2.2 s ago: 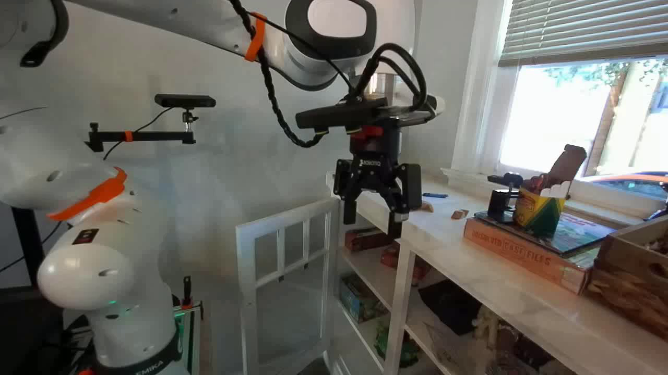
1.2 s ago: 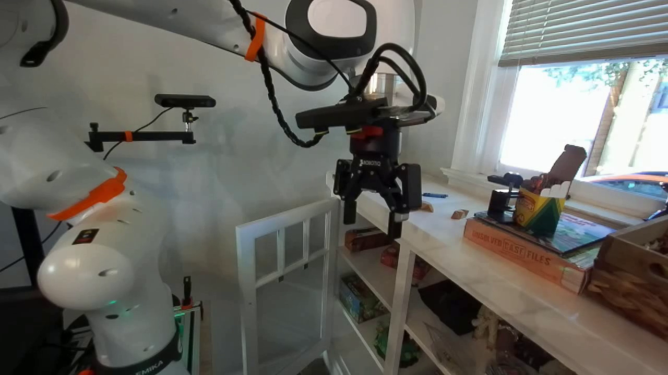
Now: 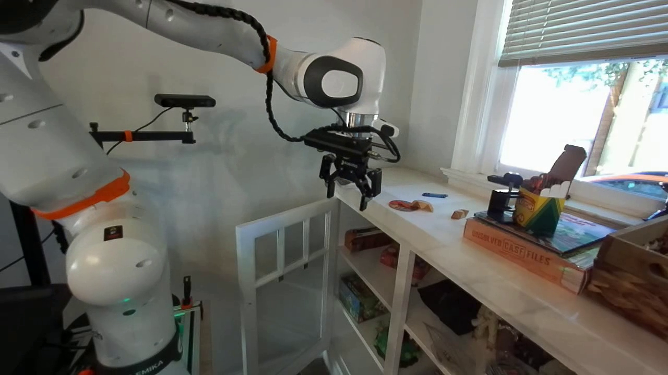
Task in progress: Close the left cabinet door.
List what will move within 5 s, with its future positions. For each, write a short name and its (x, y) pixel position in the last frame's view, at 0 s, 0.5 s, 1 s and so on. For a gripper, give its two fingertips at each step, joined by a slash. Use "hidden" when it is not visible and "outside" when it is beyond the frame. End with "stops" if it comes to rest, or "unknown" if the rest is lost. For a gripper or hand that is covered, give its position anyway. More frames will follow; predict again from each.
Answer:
gripper: (363, 210)/(332, 199) (355, 207)/(324, 198) (355, 207)/(324, 199) (354, 221)/(328, 211) (354, 216)/(330, 207) (343, 211)/(321, 202) (331, 210)/(311, 201) (321, 208)/(302, 200) (318, 209)/(299, 200) stops

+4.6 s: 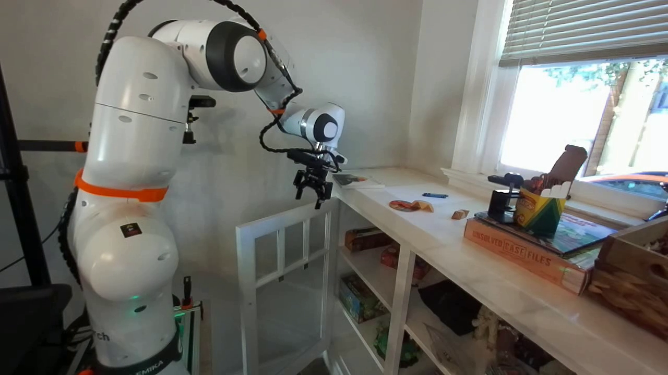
gripper: (318, 209)/(300, 200) (314, 210)/(297, 200) (308, 208)/(291, 198) (300, 208)/(284, 198) (293, 212)/(277, 202) (291, 216)/(274, 206) (291, 220)/(274, 210) (296, 220)/(280, 211) (301, 220)/(284, 213) (306, 222)/(288, 215) (313, 223)/(296, 218)

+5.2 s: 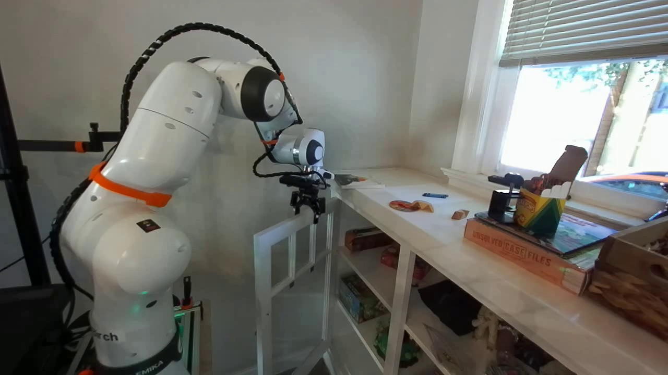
white glass-paned cabinet door: (297, 299) (301, 300) (304, 301) (304, 301) (306, 301) (309, 302) (311, 303) (314, 304) (317, 304) (320, 305) (323, 305)
gripper: (316, 223)/(299, 218) (322, 221)/(306, 217) (323, 220)/(306, 215) (318, 223)/(302, 219) (318, 226)/(302, 222) (320, 231)/(304, 226) (323, 232)/(307, 228) (325, 233)/(310, 229) (327, 234)/(313, 229) (329, 236)/(316, 231) (333, 237)/(321, 231)

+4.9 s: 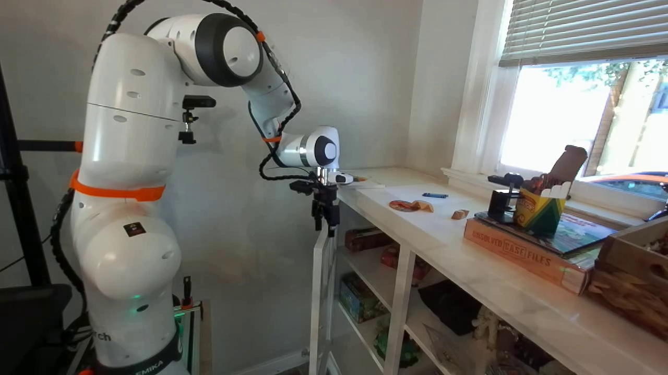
gripper: (332, 236)/(320, 231) (336, 236)/(324, 231) (336, 238)/(324, 231) (330, 230)/(318, 220) (324, 231)/(311, 220) (324, 235)/(308, 224) (323, 238)/(306, 227) (327, 243)/(309, 233) (336, 250)/(317, 242) (338, 253)/(320, 246) (343, 258)/(325, 251)

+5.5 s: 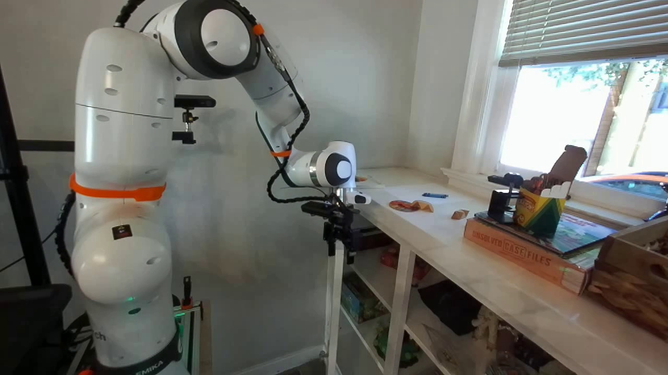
gripper: (350, 263)/(333, 256) (356, 265)/(339, 258) (359, 267)/(345, 259) (360, 267)/(347, 259) (363, 269)/(351, 261) (368, 266)/(356, 257) (368, 262)/(357, 253) (358, 261)/(349, 251) (352, 250)/(344, 240) (345, 258)/(337, 248) (351, 266)/(342, 256)

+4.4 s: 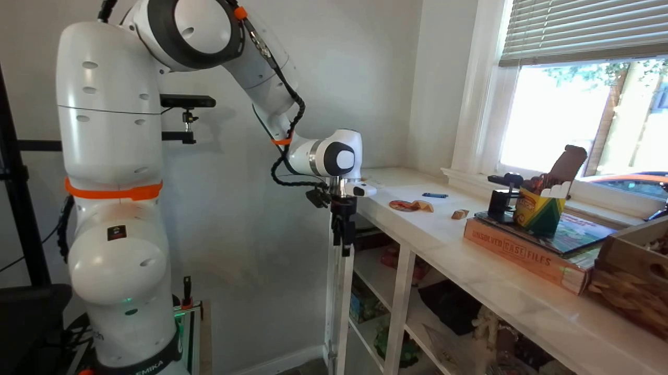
white glass-paned cabinet door: (337, 306) (337, 306) (341, 306) (347, 305) (348, 305) (350, 304) (352, 304) (354, 303) (357, 302) stops
gripper: (347, 256)/(338, 246) (349, 265)/(339, 255) (359, 267)/(351, 257) (372, 267)/(365, 256) (372, 264)/(367, 253) (377, 265)/(372, 253) (382, 268)/(375, 255) (390, 267)/(382, 255) (394, 266)/(385, 254) (398, 266)/(390, 255) (401, 268)/(392, 257)

